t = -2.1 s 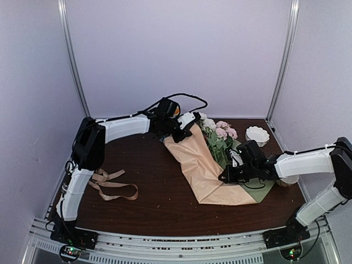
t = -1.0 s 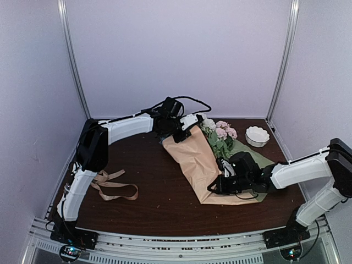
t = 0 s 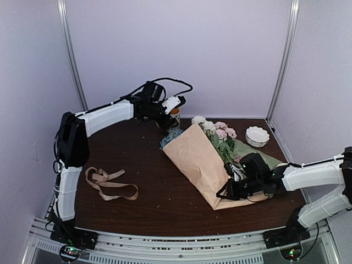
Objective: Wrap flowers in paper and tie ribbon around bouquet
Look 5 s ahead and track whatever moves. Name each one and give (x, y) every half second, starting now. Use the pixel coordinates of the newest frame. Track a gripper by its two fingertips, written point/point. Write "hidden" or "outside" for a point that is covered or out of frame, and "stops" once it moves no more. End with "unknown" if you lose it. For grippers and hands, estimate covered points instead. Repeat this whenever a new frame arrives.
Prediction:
peach and green wrapping paper: (219, 169) (220, 171) (221, 172) (222, 171) (222, 170) (222, 170) (219, 172) (206, 170) (203, 172) (205, 172) (206, 174)
pink, white and blue flowers: (206, 145) (207, 145) (207, 145) (207, 145) (207, 145) (207, 145) (204, 145) (191, 145) (188, 147) stops
robot's left gripper: (172, 115)/(179, 126) (182, 132)/(187, 141) (184, 145)/(189, 154) (163, 132)/(171, 141) (162, 151)/(175, 152) (174, 158)/(180, 156) (170, 157)/(170, 157) (155, 155)/(155, 155) (141, 154)/(148, 154) (170, 143)/(177, 148) (190, 148)/(196, 154)
robot's right gripper: (217, 196)/(217, 196) (220, 196)/(220, 196) (221, 197)/(221, 197) (222, 198)/(222, 198) (222, 197)/(222, 197) (222, 197)/(222, 197) (216, 197)/(216, 197) (201, 196)/(202, 196) (202, 200)/(203, 200) (204, 200)/(204, 200) (207, 198)/(209, 198)

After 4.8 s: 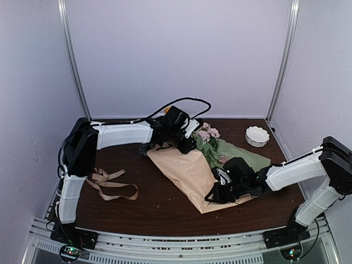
peach and green wrapping paper: (206, 174) (207, 174) (207, 174) (207, 174) (206, 174) (205, 174) (201, 173) (194, 172) (191, 174) stops
robot's left gripper: (189, 142)/(196, 148) (191, 150)/(197, 156) (191, 151)/(197, 157) (191, 152)/(196, 158) (191, 152)/(196, 158) (192, 152)/(197, 158) (192, 153)/(197, 159) (190, 155)/(196, 160) (187, 154)/(193, 159) (181, 147)/(187, 153) (175, 155)/(181, 161)
robot's right gripper: (205, 199)/(206, 199) (218, 195)/(225, 196) (248, 189)/(259, 198) (250, 193)/(259, 199) (251, 197)/(252, 198) (252, 194)/(252, 194) (237, 180)/(237, 180) (216, 200)/(216, 200) (208, 212)/(209, 212) (206, 211)/(207, 210) (207, 209)/(207, 208)

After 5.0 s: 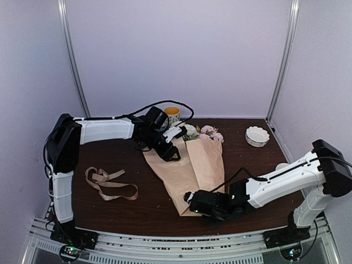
peach and green wrapping paper: (189, 173) (187, 171) (187, 174) (185, 173) (185, 173) (183, 171) (182, 173) (182, 173) (182, 174) (180, 173) (177, 171)
pink, white and blue flowers: (188, 148) (189, 148) (190, 147) (190, 147) (190, 147) (187, 146) (184, 146) (183, 146) (183, 146) (182, 145) (180, 145)
robot's left gripper: (174, 152)/(180, 159) (177, 163)/(183, 169) (178, 160)/(183, 166) (167, 140)/(174, 146) (178, 155)/(181, 159) (172, 157)/(172, 157) (169, 165)/(169, 165) (169, 165)/(169, 165) (168, 165)/(168, 165) (167, 163)/(167, 163) (166, 149)/(166, 149)
robot's right gripper: (207, 210)/(207, 210) (193, 202)/(193, 202) (188, 218)/(188, 218) (189, 218)/(189, 218) (190, 219)/(190, 218) (189, 222)/(191, 216) (189, 214)/(194, 198) (186, 201)/(190, 196) (198, 216)/(201, 211) (201, 190)/(206, 186) (194, 178)/(201, 174)

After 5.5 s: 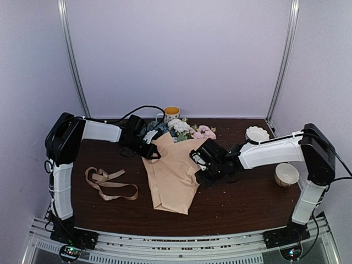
tan satin ribbon: (110, 184) (110, 184) (110, 184) (110, 184) (110, 184) (110, 184) (110, 184) (107, 172) (102, 153) (109, 162) (115, 176)
robot's left gripper: (159, 157)/(159, 157) (159, 157)/(160, 157) (157, 153)/(160, 154) (132, 137)/(139, 139) (116, 166)/(125, 167) (116, 168)/(128, 171) (122, 170)/(122, 170) (110, 131)/(110, 131) (59, 28)/(59, 28) (127, 126)/(127, 126) (143, 169)/(143, 169)
robot's right gripper: (197, 181)/(206, 176) (166, 187)/(171, 181) (166, 198)/(169, 193) (166, 198)/(169, 193) (165, 199)/(169, 193) stops

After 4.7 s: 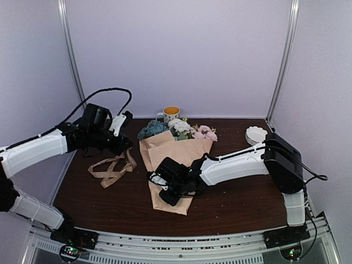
tan satin ribbon: (113, 169) (115, 176) stops
robot's left gripper: (132, 145)/(132, 145) (148, 174)/(148, 174) (145, 174)/(150, 176) (147, 161)/(153, 164) (150, 166)/(157, 169) (150, 170)/(157, 174) (151, 170)/(157, 173) stops
robot's right gripper: (163, 199)/(167, 194) (163, 200)/(167, 195) (163, 200)/(167, 195) (163, 200)/(167, 195) (163, 200)/(167, 195) (163, 200)/(167, 195) (166, 197)/(171, 190) (193, 191)/(204, 185) (186, 181)/(197, 183) (182, 178)/(190, 182) (184, 177)/(184, 178)

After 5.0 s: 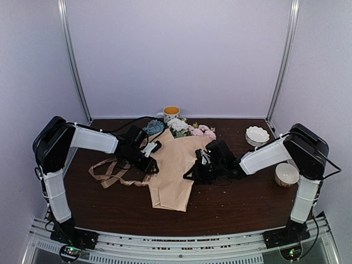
peach and green wrapping paper: (173, 166) (172, 166) (172, 166) (172, 165) (172, 163) (171, 161) stops
pink, white and blue flowers: (177, 143) (177, 143) (177, 143) (176, 142) (175, 140) (174, 138) (173, 138) (172, 137) stops
tan satin ribbon: (118, 175) (117, 175) (117, 176) (121, 178) (142, 187) (153, 190) (155, 193) (156, 197) (166, 206) (164, 202) (162, 202)
robot's left gripper: (153, 170)/(158, 173) (143, 160)/(152, 165) (138, 180)/(147, 184) (145, 180)/(145, 180) (188, 198)/(188, 198) (200, 209)/(200, 209) (197, 215)/(197, 215) (199, 222)/(199, 222) (225, 228)/(224, 228) (214, 188)/(214, 188) (217, 169)/(215, 197)
robot's right gripper: (184, 177)/(184, 178) (183, 177)/(184, 177) (184, 177)/(184, 177) (183, 175)/(183, 176) (181, 172)/(182, 173) (180, 168)/(180, 168) (178, 160)/(179, 160) (179, 165)/(179, 165) (181, 166)/(182, 167) stops

